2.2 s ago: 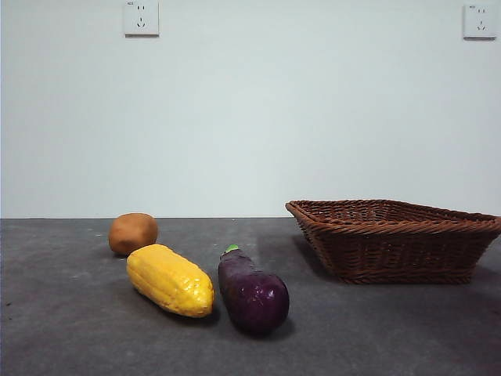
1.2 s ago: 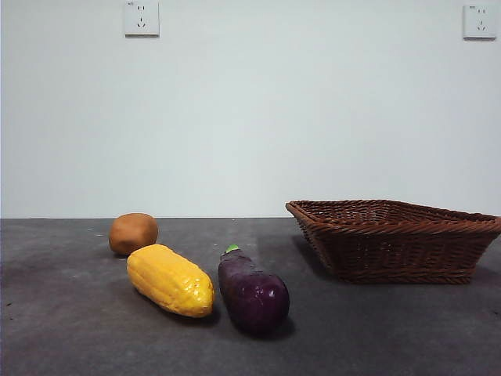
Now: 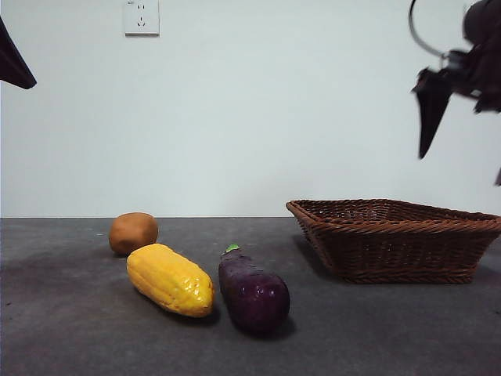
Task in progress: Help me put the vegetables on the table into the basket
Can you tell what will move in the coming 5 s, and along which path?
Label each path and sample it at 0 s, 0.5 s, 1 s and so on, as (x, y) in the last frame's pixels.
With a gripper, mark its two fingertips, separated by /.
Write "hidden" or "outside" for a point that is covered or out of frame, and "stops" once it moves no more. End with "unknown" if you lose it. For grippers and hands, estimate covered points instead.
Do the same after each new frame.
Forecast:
brown wicker basket: (395, 240) (395, 240) (397, 232) (411, 170) (418, 86) (417, 67) (415, 59) (414, 59) (430, 94) (404, 121) (381, 132)
yellow corn cob: (170, 280) (170, 280) (170, 280) (170, 280) (170, 280) (170, 280) (169, 281) (160, 274) (206, 112) (247, 72) (273, 117)
left gripper: (27, 89)/(35, 84) (31, 94)/(39, 90) (35, 110)/(43, 105) (41, 191)/(68, 179) (32, 261)/(140, 216) (66, 278)/(176, 242) (108, 287)/(202, 267) (136, 281)/(181, 267) (182, 112)/(229, 109) (223, 75)/(269, 69) (238, 102)/(297, 80)
right gripper: (421, 158)/(496, 186) (399, 212)/(461, 220) (426, 215)/(444, 215) (445, 147)/(454, 145) (471, 58)/(479, 57) (473, 36)/(482, 34) (471, 25)/(480, 23) (471, 24)/(480, 23) (486, 59)/(494, 57) (446, 85)/(456, 82) (407, 94)/(420, 91)

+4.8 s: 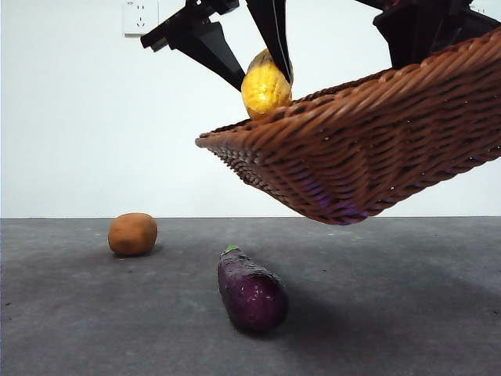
brown wicker basket: (376, 128) (387, 138) (414, 153) (417, 153) (417, 154) (412, 151) (404, 146) (399, 133) (397, 131) (423, 149) (451, 136)
yellow corn cob: (267, 86) (281, 154) (333, 164) (336, 164) (337, 165) (332, 162) (322, 156) hidden hidden (338, 157) hidden
brown potato: (133, 234) (133, 234) (133, 234) (133, 234) (134, 234) (164, 180) (227, 56) (331, 30) (368, 123) (395, 136) (441, 116)
left gripper: (245, 92)/(289, 83) (226, 114)/(304, 77) (99, 135)/(163, 126) (97, 218)/(156, 215) (106, 239)/(157, 237) (140, 190)/(186, 179) (199, 76)/(253, 42) (289, 55)/(367, 15) (335, 114)/(435, 86) (244, 109)/(330, 88) (212, 212)/(298, 204)
right gripper: (407, 91)/(420, 88) (409, 98)/(421, 94) (456, 115)/(466, 111) (460, 116)/(470, 112) (460, 117)/(470, 113) (455, 115)/(466, 111) (447, 110)/(458, 106) (440, 99)/(452, 95) (438, 97)/(450, 94) (467, 109)/(477, 106) (499, 98)/(499, 96)

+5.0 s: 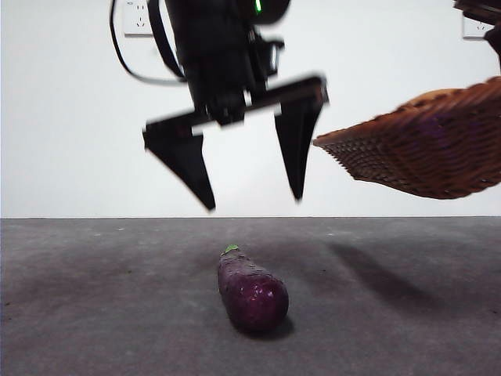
brown wicker basket: (450, 136) (460, 137) (453, 134) (441, 128) (394, 123) (371, 109) (369, 122) (380, 150) (389, 203) (395, 240) (396, 242)
yellow corn cob: hidden hidden hidden hidden hidden hidden hidden (312, 143) (329, 193) (338, 222) (342, 223)
brown potato: (441, 116) (451, 116) (445, 113) (434, 108) (388, 99) (364, 84) (369, 96) (342, 134) (349, 190) (368, 222) (373, 226)
purple eggplant: (253, 291) (247, 292) (232, 258) (231, 157) (316, 34) (306, 49) (312, 83) (322, 121) (337, 177) (350, 208) (355, 211)
left gripper: (212, 209)/(298, 200) (213, 263)/(284, 265) (223, 238)/(258, 241) (226, 144)/(258, 147) (299, 41)/(337, 32) (291, 53)/(362, 26) (266, 42)/(345, 2) outside outside outside outside
right gripper: (499, 98)/(499, 96) (499, 101)/(499, 99) (499, 98)/(499, 96) (494, 93)/(495, 91) (443, 88)/(453, 85) (420, 70)/(432, 67) (417, 87)/(430, 83) (420, 118)/(430, 117) (419, 180)/(427, 179) (425, 215)/(446, 218) (414, 204)/(484, 221)

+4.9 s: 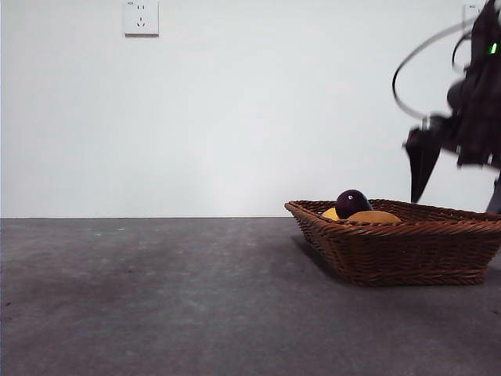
right gripper: (414, 204)/(484, 221) outside outside outside outside outside outside (480, 25)/(487, 30) (463, 18)/(467, 19) outside outside

